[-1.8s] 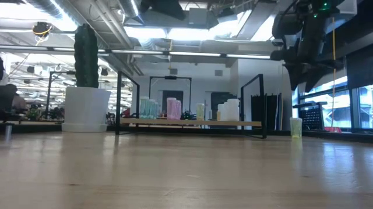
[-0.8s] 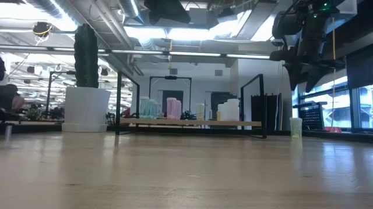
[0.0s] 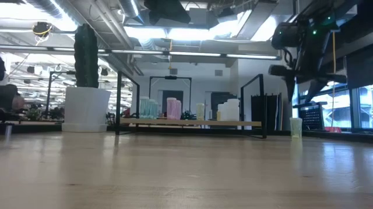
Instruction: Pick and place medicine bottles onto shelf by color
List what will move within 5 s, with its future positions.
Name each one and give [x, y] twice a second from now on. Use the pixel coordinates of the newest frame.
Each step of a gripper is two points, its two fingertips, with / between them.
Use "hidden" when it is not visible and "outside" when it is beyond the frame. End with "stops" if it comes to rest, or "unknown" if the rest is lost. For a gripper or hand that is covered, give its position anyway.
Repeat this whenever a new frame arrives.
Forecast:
translucent yellow medicine bottle: [295, 128] [295, 128] [295, 128] [295, 128] [295, 128] [295, 128] [293, 128] [291, 127] [295, 127] [302, 124] [306, 109]
robot's right gripper: [290, 102]/[305, 104] [289, 108]/[304, 111] [288, 108]/[308, 111] [285, 117]/[306, 120] [287, 121]/[308, 122] [288, 120]/[297, 121] [285, 120]/[297, 122] [286, 121]/[295, 121] [289, 122]/[297, 122] [296, 122]/[304, 122] [301, 104]/[308, 104]

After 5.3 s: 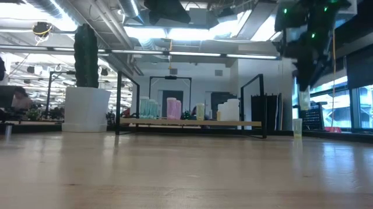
translucent yellow medicine bottle: [304, 98] [292, 86] [280, 74] [240, 98] [223, 118] [223, 126] [220, 127] stops
robot's left gripper: [190, 22]/[190, 22] [190, 22]/[190, 22] [190, 20]/[190, 20] [187, 14]/[187, 14] [183, 7]/[183, 7] [174, 20]/[174, 20] [174, 20]/[174, 20] [174, 20]/[174, 20] [174, 20]/[174, 20] [174, 20]/[174, 20] [184, 20]/[184, 20]
robot's right gripper: [301, 92]/[305, 92] [312, 65]/[309, 68] [288, 63]/[280, 66] [243, 87]/[235, 89] [226, 109]/[219, 110] [226, 117]/[219, 118] [223, 118]/[215, 118] [222, 118]/[212, 118] [229, 102]/[219, 105] [234, 40]/[226, 47] [262, 6]/[255, 19]

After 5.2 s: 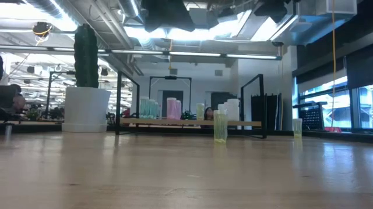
robot's left gripper: [194, 29]/[194, 29] [197, 46]/[197, 46] [197, 56]/[201, 51] [196, 71]/[210, 58] [215, 95]/[228, 89] [214, 104]/[226, 103] [215, 117]/[227, 119] [218, 115]/[230, 116] [219, 115]/[230, 116] stops

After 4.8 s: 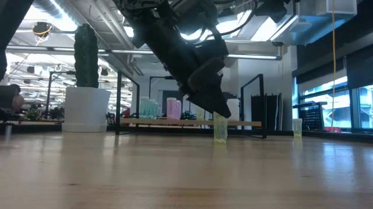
translucent yellow medicine bottle: [220, 127] [220, 127] [220, 127] [223, 121] [226, 116] [230, 100] [228, 83] [213, 76] [203, 85] [202, 90] [202, 95]
robot's left gripper: [221, 116]/[229, 117] [222, 116]/[228, 117] [222, 116]/[227, 117] [223, 116]/[226, 117] [229, 105]/[233, 106] [232, 90]/[237, 90] [229, 74]/[234, 74] [213, 69]/[218, 68] [200, 78]/[207, 77] [199, 81]/[205, 81] [200, 88]/[207, 88]
robot's right gripper: outside/[255, 13] outside/[254, 13] outside/[254, 13] outside/[254, 13] outside/[254, 13] outside/[255, 13] [273, 4]/[264, 18] [273, 4]/[265, 17] [264, 11]/[260, 21] stops

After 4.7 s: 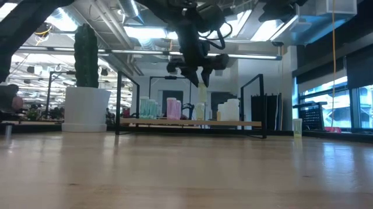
translucent yellow medicine bottle: [202, 92] [202, 96] [202, 101] [201, 105] [201, 109] [201, 110] [203, 110] [204, 110] stops
robot's left gripper: [200, 85]/[207, 85] [200, 90]/[207, 90] [201, 93]/[208, 93] [199, 98]/[206, 99] [199, 100]/[206, 101] [198, 102]/[206, 102] [195, 101]/[208, 102] [196, 100]/[210, 102] [199, 100]/[213, 101] [203, 88]/[217, 89] [190, 74]/[199, 76]

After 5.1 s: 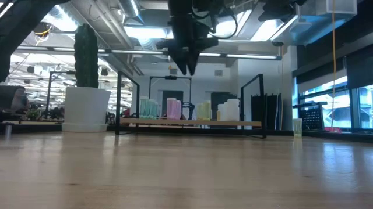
robot's left gripper: [186, 74]/[193, 75] [213, 87]/[213, 87] [212, 95]/[212, 95] [206, 105]/[206, 105] [213, 98]/[213, 98] [210, 103]/[210, 103] [205, 104]/[205, 104] [204, 104]/[204, 104] [213, 102]/[213, 102] [210, 99]/[210, 99] [205, 102]/[205, 102]

